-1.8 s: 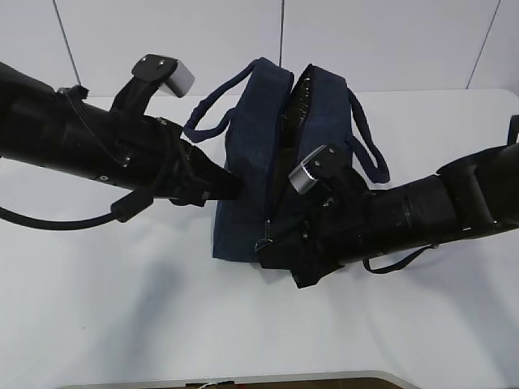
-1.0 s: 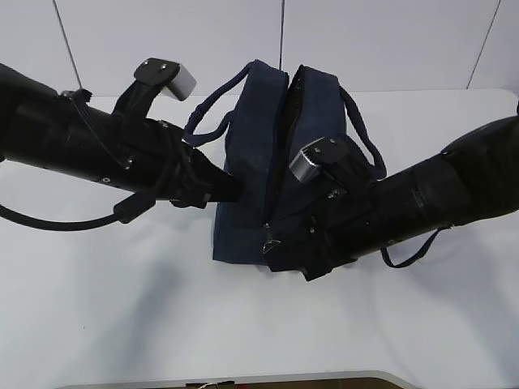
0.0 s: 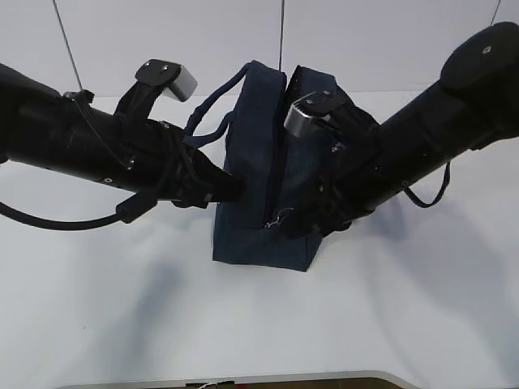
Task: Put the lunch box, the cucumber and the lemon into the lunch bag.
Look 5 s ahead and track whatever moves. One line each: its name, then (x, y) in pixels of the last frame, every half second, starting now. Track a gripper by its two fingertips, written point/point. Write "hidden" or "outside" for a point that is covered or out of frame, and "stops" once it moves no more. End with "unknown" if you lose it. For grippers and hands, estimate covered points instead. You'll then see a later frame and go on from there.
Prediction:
navy lunch bag: (279, 165) (279, 165) (279, 165) (279, 165) (278, 165) (277, 165) (277, 166) (277, 166) (275, 166) (269, 165) (250, 155)
robot's left gripper: (238, 190)/(238, 190) (237, 189)/(238, 189) (237, 188)/(237, 188) (237, 186)/(237, 186) (237, 187)/(237, 187) (235, 190)/(235, 190) (233, 197)/(233, 197) (228, 206)/(229, 207) (227, 204)/(227, 204) (207, 187)/(207, 187) (167, 157)/(167, 157)
robot's right gripper: (286, 233)/(286, 233) (288, 198)/(288, 198) (295, 138)/(295, 138) (286, 115)/(287, 115) (281, 84)/(281, 85) (285, 56)/(285, 56) (286, 57)/(286, 57) (295, 49)/(295, 49) (301, 61)/(301, 61) (309, 83)/(309, 83) (324, 95)/(325, 95)

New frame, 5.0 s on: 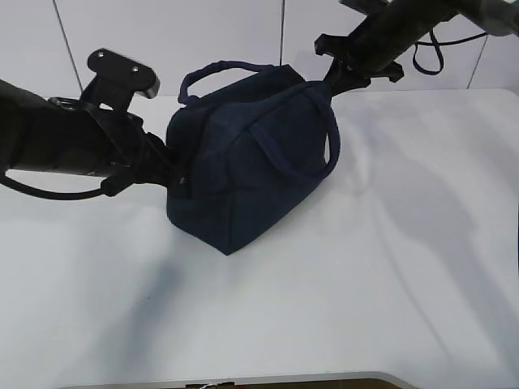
navy lunch bag: (250, 155) (227, 139) (225, 136) (225, 140) (225, 140) (225, 136) (225, 135) (229, 134) stops
robot's left gripper: (167, 157)/(167, 157) (139, 120)/(139, 120) (139, 115)/(139, 115) (139, 115)/(139, 115) (139, 115)/(139, 115) (141, 115)/(141, 115) (142, 116)/(144, 117) (142, 116)/(145, 117) (143, 116)/(147, 117) (138, 64)/(165, 74) outside
robot's right gripper: (324, 95)/(325, 95) (319, 95)/(319, 95) (318, 93)/(318, 93) (321, 109)/(321, 109) (316, 113)/(317, 113) (306, 72)/(306, 72) (305, 71)/(306, 71) (322, 69)/(322, 69) (331, 66)/(331, 66) (329, 65)/(330, 65) (321, 65)/(321, 65)

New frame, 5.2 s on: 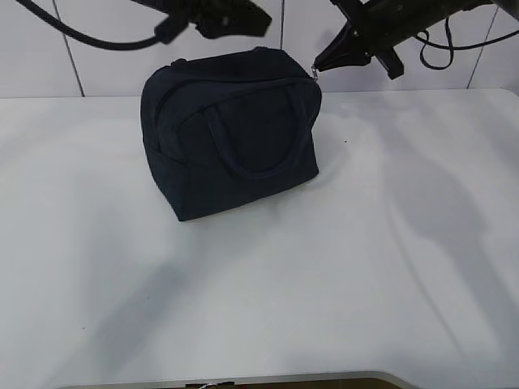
robot's left gripper: (248, 10)/(265, 25) (284, 78)/(297, 98) (272, 67)/(286, 87) (256, 71)/(269, 93) (259, 89)/(261, 92) (254, 92)/(255, 93) (250, 93)/(251, 94) (243, 90)/(243, 91) (238, 89)/(238, 89) (236, 89)/(236, 89) (232, 75)/(233, 75)
robot's right gripper: (317, 65)/(317, 65) (317, 65)/(318, 65) (317, 65)/(318, 65) (318, 65)/(318, 65) (318, 65)/(318, 65) (321, 69)/(322, 69) (332, 77)/(332, 77) (338, 95)/(338, 96) (322, 122)/(322, 122) (324, 119)/(324, 120) (329, 124)/(329, 125)

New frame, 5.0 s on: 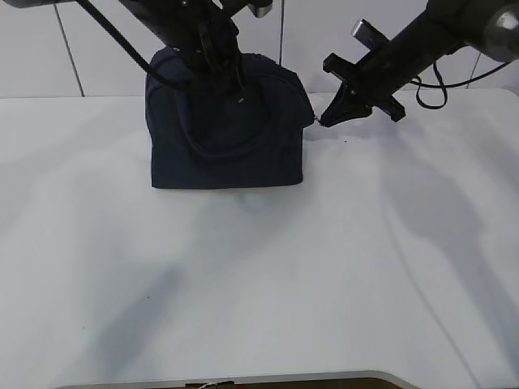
navy lunch bag: (227, 122) (223, 124) (220, 126) (216, 127) (213, 129) (205, 127) stops
robot's left gripper: (232, 75)/(233, 75) (230, 67)/(230, 68) (228, 64)/(228, 65) (220, 75)/(221, 75) (218, 80)/(219, 81) (217, 79)/(219, 81) (215, 78)/(230, 96) (215, 69)/(231, 86) (232, 4)/(256, 17) outside (212, 12)/(236, 24)
robot's right gripper: (329, 124)/(329, 125) (325, 129)/(325, 129) (321, 126)/(322, 126) (314, 124)/(315, 124) (309, 112)/(309, 112) (304, 73)/(304, 73) stops

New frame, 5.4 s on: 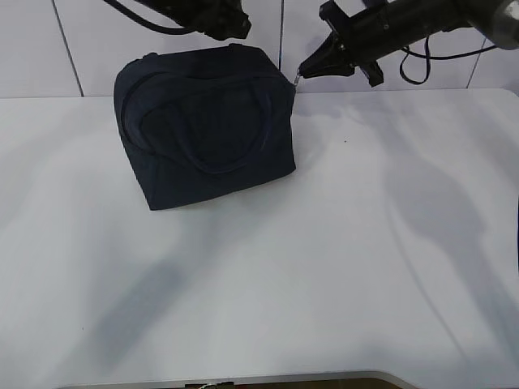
robot's left gripper: (221, 18)/(245, 26) (208, 22)/(232, 28) (203, 31)/(225, 36) (205, 37)/(226, 41) (209, 35)/(229, 37) (208, 52)/(224, 55) (213, 75)/(214, 75) (206, 66)/(206, 66) stops
robot's right gripper: (303, 72)/(303, 72) (303, 72)/(303, 72) (302, 72)/(303, 72) (302, 71)/(302, 72) (302, 71)/(302, 71) (302, 71)/(302, 71) (302, 71)/(302, 71) (301, 70)/(301, 70) (296, 64)/(296, 65) (296, 66)/(296, 67) (308, 84)/(309, 84)

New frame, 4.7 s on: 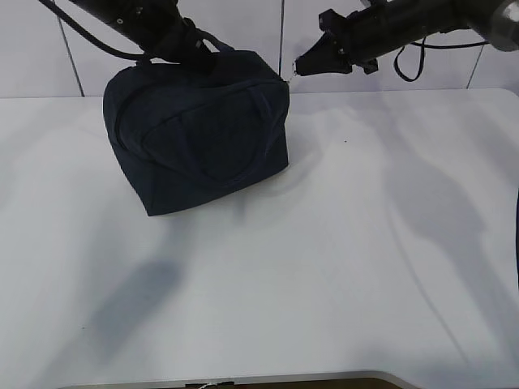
robot's right gripper: (299, 71)/(299, 71) (309, 85)/(309, 85) (306, 82)/(306, 82) (298, 69)/(298, 70) (295, 81)/(295, 82) (295, 84)/(295, 84) (298, 110)/(298, 111) (293, 120)/(293, 121) (288, 63)/(295, 80) (316, 54)/(330, 59) (355, 10)/(372, 11)

